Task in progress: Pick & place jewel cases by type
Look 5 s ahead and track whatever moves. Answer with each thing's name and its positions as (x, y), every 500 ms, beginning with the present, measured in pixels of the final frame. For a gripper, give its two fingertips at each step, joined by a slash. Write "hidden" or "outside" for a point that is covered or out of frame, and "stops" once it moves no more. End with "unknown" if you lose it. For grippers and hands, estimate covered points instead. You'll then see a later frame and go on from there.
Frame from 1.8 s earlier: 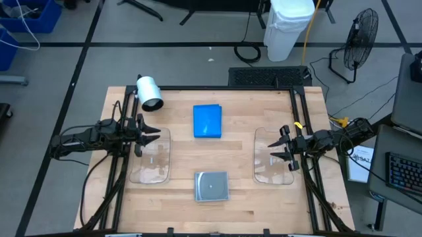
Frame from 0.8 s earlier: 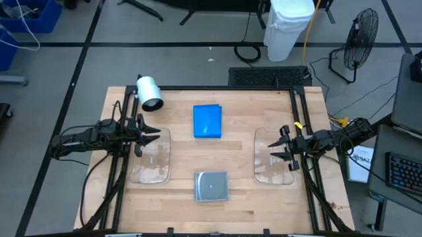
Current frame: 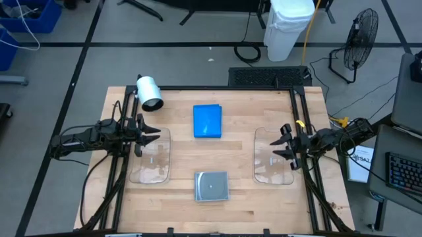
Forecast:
robot's left gripper: (161, 131)/(161, 136) (161, 131)/(161, 136) (161, 131)/(161, 136) (161, 131)/(161, 136) (161, 131)/(161, 136) (161, 131)/(161, 136) (161, 131)/(161, 136) (161, 131)/(161, 136) (161, 128)/(161, 134) (159, 124)/(159, 129) (180, 155)/(179, 161)
robot's right gripper: (272, 152)/(270, 145) (280, 140)/(278, 134) (255, 151)/(254, 144) (222, 187)/(220, 181) (224, 182)/(222, 179) (229, 187)/(226, 181) (225, 189)/(222, 184) (221, 186)/(218, 181) (220, 187)/(217, 181) (220, 186)/(217, 180) (218, 183)/(216, 177)

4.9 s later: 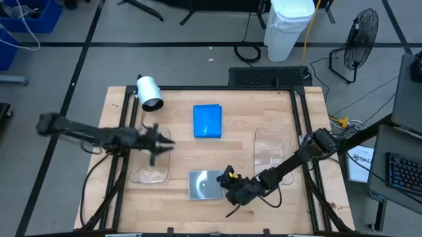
clear gray CD jewel case: (205, 184) (204, 184) (204, 184) (205, 184) (205, 184) (206, 184) (207, 178) (203, 163) (196, 145) (206, 147) (221, 154)
robot's left gripper: (176, 145)/(176, 150) (193, 182)/(191, 187) (190, 185)/(188, 189) (190, 183)/(187, 186) (195, 186)/(192, 189) (196, 189)/(195, 190) (198, 184)/(197, 185) (193, 168)/(193, 169) (182, 153)/(183, 154) (186, 155)/(187, 156) (208, 162)/(208, 164)
robot's right gripper: (219, 184)/(216, 178) (217, 180)/(215, 174) (217, 180)/(215, 174) (217, 180)/(215, 174) (217, 180)/(214, 174) (217, 179)/(215, 172) (219, 170)/(219, 165) (231, 155)/(236, 147) (252, 148)/(257, 139) (257, 149)/(261, 140) (252, 158)/(254, 148)

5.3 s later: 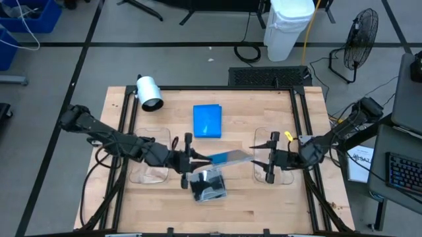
clear gray CD jewel case: (230, 158) (235, 156) (239, 156) (254, 143) (263, 154) (272, 166) (260, 175) (279, 158) (274, 157) stops
robot's left gripper: (213, 159)/(213, 160) (218, 156)/(218, 157) (220, 152)/(220, 157) (211, 140)/(212, 149) (202, 135)/(204, 142) (201, 141)/(202, 148) stops
robot's right gripper: (250, 158)/(251, 147) (244, 156)/(245, 145) (242, 153)/(243, 153) (257, 142)/(257, 142) (268, 150)/(268, 150) (280, 165)/(280, 165) (258, 170)/(258, 170) (277, 152)/(277, 152) (274, 154)/(274, 154) (264, 160)/(265, 155) (272, 162)/(274, 154)

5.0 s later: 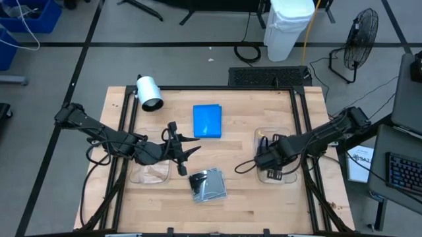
clear gray CD jewel case: (207, 184) (207, 184) (207, 184) (207, 184) (207, 184) (207, 184) (207, 184) (208, 182) (209, 176) (214, 175) (220, 179)
clear gray CD jewel case: (210, 186) (210, 186) (210, 186) (210, 186) (210, 186) (210, 186) (210, 186) (212, 189) (215, 194) stops
robot's left gripper: (200, 138)/(202, 145) (198, 156)/(198, 162) (189, 187)/(188, 193) (188, 184)/(187, 188) (187, 181)/(185, 185) (188, 178)/(186, 182) (192, 173)/(189, 181) (193, 175)/(191, 180) (192, 178)/(191, 178) (197, 174)/(197, 175) (208, 177)/(208, 178)
robot's right gripper: (272, 162)/(274, 154) (257, 164)/(257, 156) (249, 171)/(247, 163) (247, 170)/(245, 162) (247, 170)/(245, 162) (247, 170)/(245, 162) (247, 170)/(245, 162) (247, 170)/(245, 162) (247, 170)/(245, 162) (245, 167)/(244, 159) (242, 166)/(240, 156)

